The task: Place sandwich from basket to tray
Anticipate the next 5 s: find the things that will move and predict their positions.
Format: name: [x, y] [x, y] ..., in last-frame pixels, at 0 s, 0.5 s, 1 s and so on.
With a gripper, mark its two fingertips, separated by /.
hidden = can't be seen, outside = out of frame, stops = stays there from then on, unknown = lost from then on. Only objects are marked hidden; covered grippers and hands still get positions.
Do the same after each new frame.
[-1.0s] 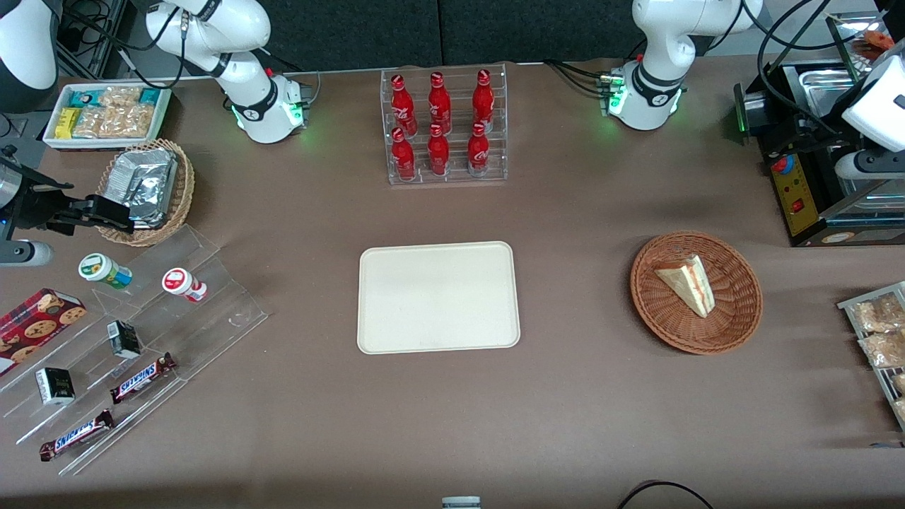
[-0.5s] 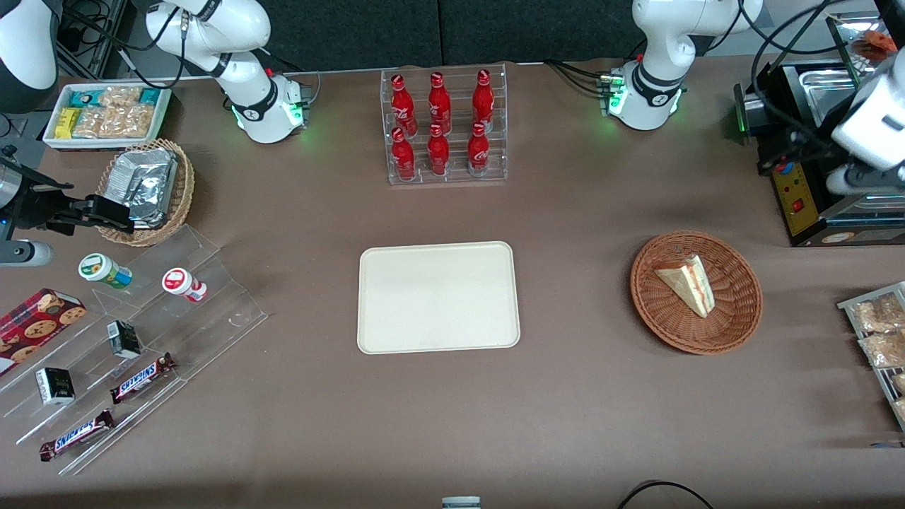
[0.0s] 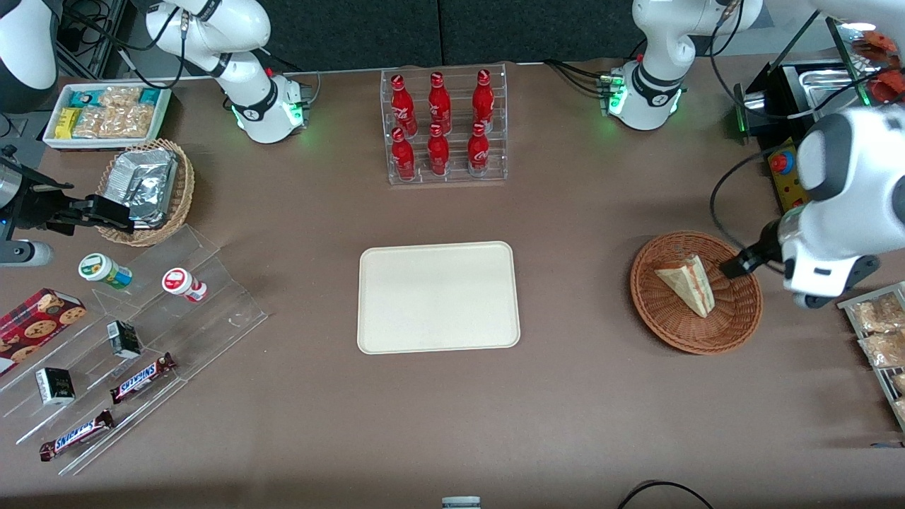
triangular sandwich: [689, 284] [689, 284] [690, 284] [684, 280] [631, 274] hidden hidden [444, 293] stops
gripper: [725, 269]/[761, 242] [693, 288]/[720, 260] [678, 292]/[701, 268] [696, 283]/[707, 273] [587, 270]/[595, 266] [492, 277]/[501, 276] [459, 280]/[467, 281] [446, 287]/[453, 288] [439, 291]/[458, 291] [457, 277]/[500, 275] [584, 260]/[632, 264]

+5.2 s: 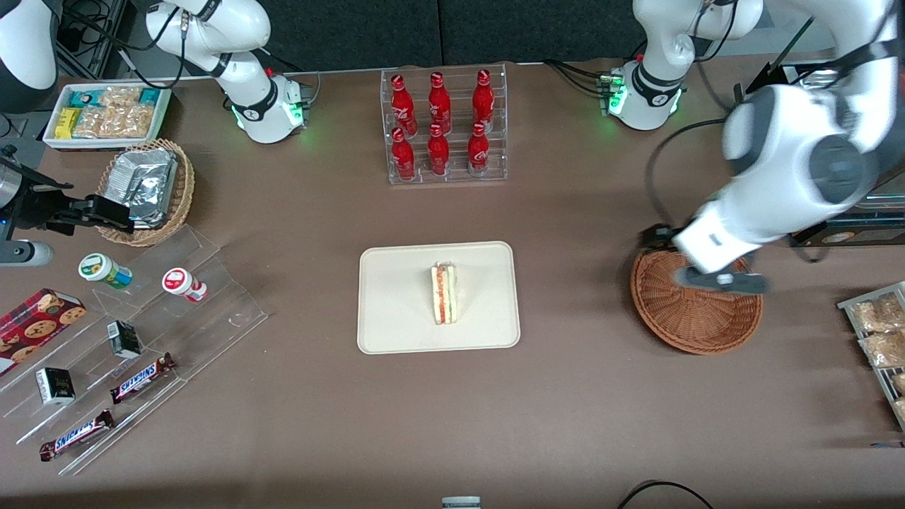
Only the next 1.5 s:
gripper: [647, 251]/[695, 257] [733, 204]/[786, 211] [758, 193]/[817, 195] [763, 193]/[822, 195]

